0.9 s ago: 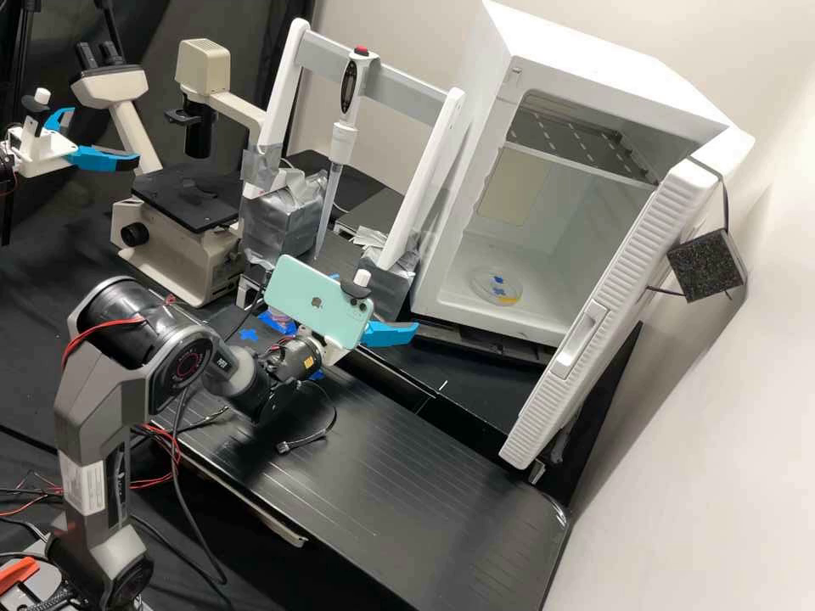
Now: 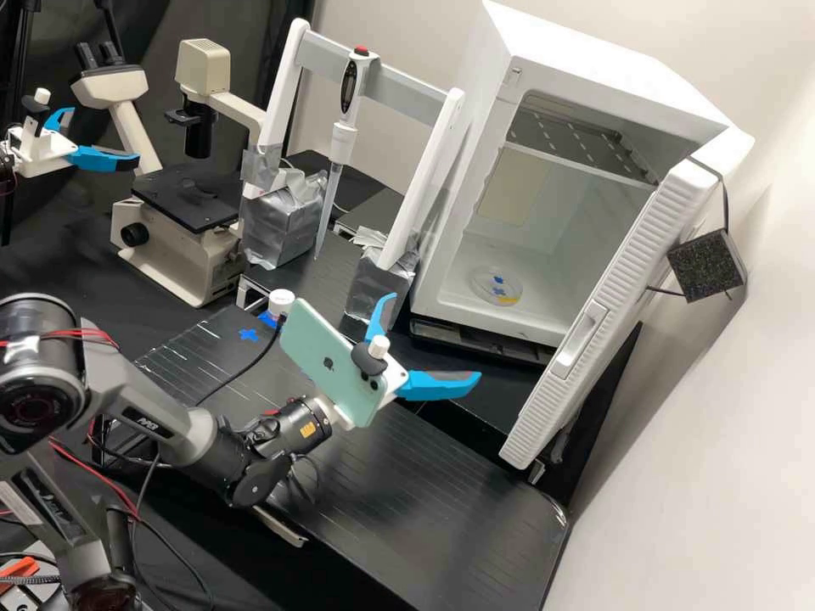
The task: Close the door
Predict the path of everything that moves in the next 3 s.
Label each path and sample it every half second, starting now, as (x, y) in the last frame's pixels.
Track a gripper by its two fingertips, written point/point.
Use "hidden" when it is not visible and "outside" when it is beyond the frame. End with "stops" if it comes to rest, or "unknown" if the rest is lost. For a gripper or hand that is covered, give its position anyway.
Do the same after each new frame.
white incubator door: (627, 290) (627, 290) (627, 290) (607, 271) (588, 252) (572, 233) (565, 221)
robot's right gripper: (474, 379)/(383, 294) (541, 454)/(464, 341) (582, 445)/(504, 342) (580, 437)/(505, 334) (531, 380)/(443, 290) (477, 303)/(373, 241) (466, 276)/(358, 219)

